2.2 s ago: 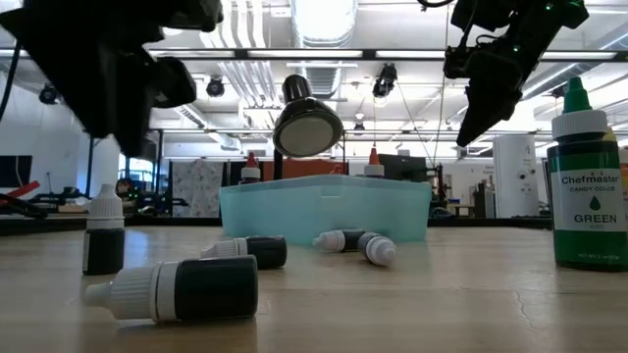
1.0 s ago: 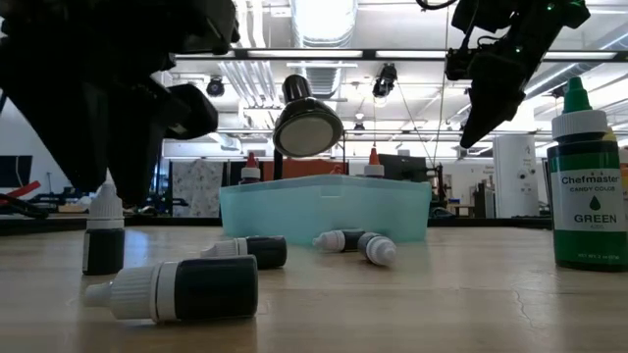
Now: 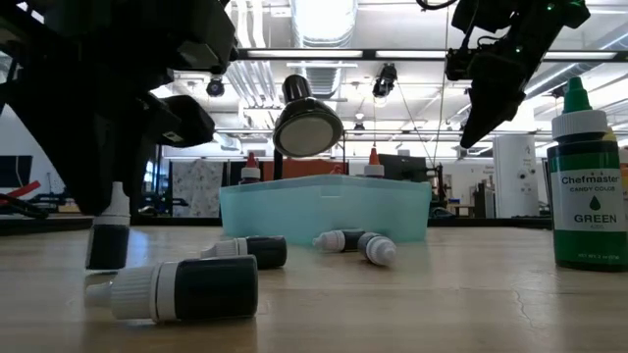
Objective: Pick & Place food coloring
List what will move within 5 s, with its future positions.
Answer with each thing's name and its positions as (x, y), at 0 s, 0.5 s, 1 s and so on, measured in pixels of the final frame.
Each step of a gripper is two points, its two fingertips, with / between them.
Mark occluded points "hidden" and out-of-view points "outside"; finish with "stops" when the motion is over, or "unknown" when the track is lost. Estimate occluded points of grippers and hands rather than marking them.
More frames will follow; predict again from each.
small dark dropper bottle with white cap: (110, 227) (186, 197) (263, 167) hidden hidden hidden hidden hidden hidden hidden hidden
robot's left gripper: (116, 212)/(108, 211) (187, 173)/(184, 172) (284, 125)/(285, 124) (301, 189)/(302, 189) (300, 208)/(302, 208) (298, 208)/(304, 208) (287, 136)/(291, 135) (95, 96)/(81, 86) outside outside outside
robot's right gripper: (464, 148)/(464, 149) (464, 148)/(464, 149) (464, 148)/(465, 149) (464, 148)/(465, 149) (464, 148)/(465, 149) (464, 148)/(464, 149) (464, 148)/(464, 149) (462, 147)/(462, 148) (451, 141)/(452, 142) stops

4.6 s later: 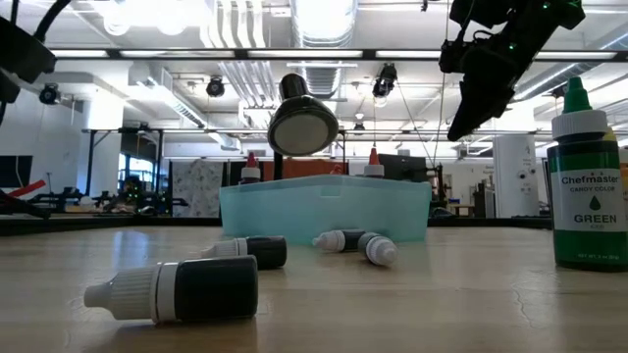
robot's left gripper: outside outside outside outside outside outside outside outside outside (1, 173)/outside (233, 121)/(234, 119)
robot's right gripper: (450, 141)/(451, 142) (450, 144)/(450, 144) (449, 154)/(450, 154) (447, 153)/(448, 153) (448, 153)/(448, 153) (448, 153)/(448, 153) (447, 152)/(447, 153) (447, 152)/(447, 153) (446, 152)/(447, 153) (445, 152)/(446, 152) (462, 158)/(462, 158)

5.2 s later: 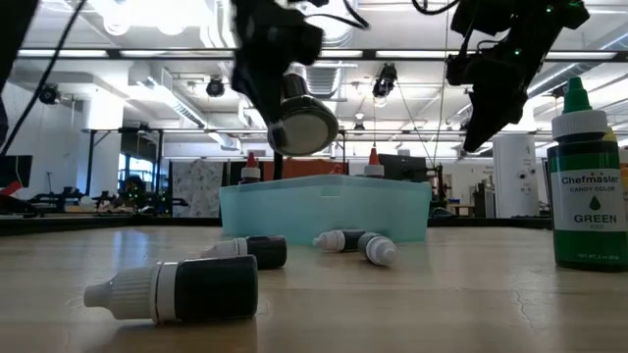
small dark dropper bottle with white cap: (278, 131) (305, 174) hidden hidden hidden hidden hidden hidden hidden hidden hidden
robot's left gripper: (276, 128)/(277, 127) (302, 173)/(302, 172) (302, 211)/(303, 211) (302, 213)/(304, 213) (310, 156)/(311, 154) (272, 94)/(264, 82) (260, 151)/(259, 139) (220, 231)/(219, 226) (229, 249)/(230, 247) (246, 258)/(250, 258) (228, 267)/(229, 267)
robot's right gripper: (467, 152)/(468, 153) (484, 143)/(484, 144) (497, 144)/(497, 145) (496, 144)/(496, 144) (496, 144)/(496, 144) (500, 144)/(500, 145) (509, 146)/(508, 146) stops

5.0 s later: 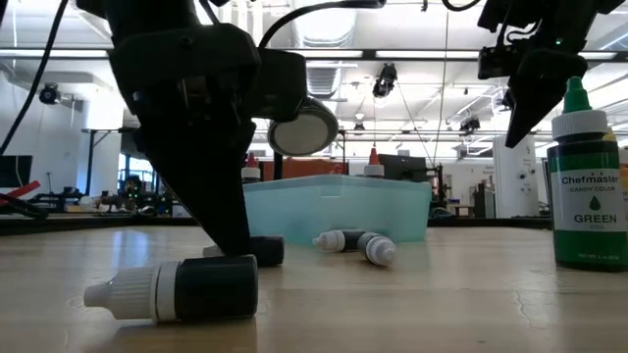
small dark dropper bottle with white cap: (244, 252) (132, 240) hidden hidden hidden hidden hidden hidden hidden hidden hidden
robot's left gripper: (228, 267)/(229, 267) outside outside outside outside outside (3, 239)/(14, 244) outside outside outside outside
robot's right gripper: (511, 147)/(510, 148) (510, 147)/(510, 148) (510, 147)/(509, 148) (510, 147)/(509, 147) (505, 145)/(504, 146) (500, 144)/(500, 144) (495, 142)/(494, 142) (480, 144)/(480, 144) (479, 155)/(479, 155) stops

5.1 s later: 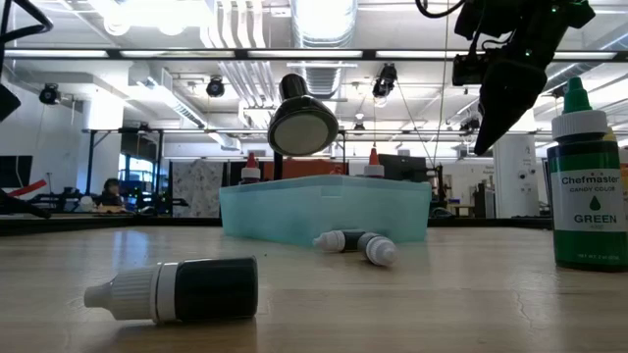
small dark dropper bottle with white cap: hidden hidden hidden (181, 140) (289, 145) (285, 160) (280, 175) hidden hidden hidden hidden
robot's left gripper: outside outside outside (196, 128)/(200, 126) (288, 149)/(290, 148) (304, 165)/(306, 164) (276, 164)/(278, 165) (278, 195)/(279, 196) (275, 211)/(277, 212) (280, 212)/(281, 212) (275, 204)/(279, 205)
robot's right gripper: (478, 154)/(478, 155) (477, 154)/(477, 155) (474, 153)/(474, 153) (475, 153)/(475, 154) (481, 155)/(481, 156) (491, 159)/(491, 159) stops

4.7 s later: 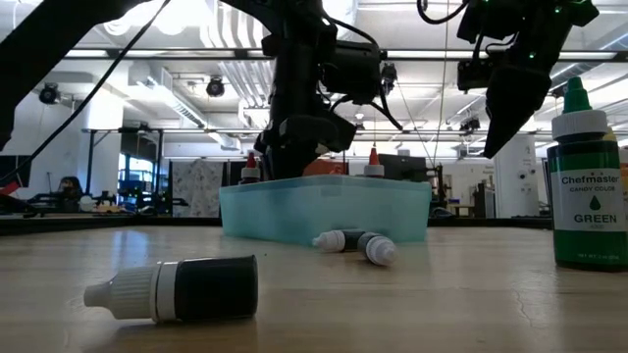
robot's left gripper: (282, 210)/(284, 210) (279, 185)/(283, 185) (285, 120)/(291, 119) (303, 107)/(311, 105) (319, 103)/(327, 99) stops

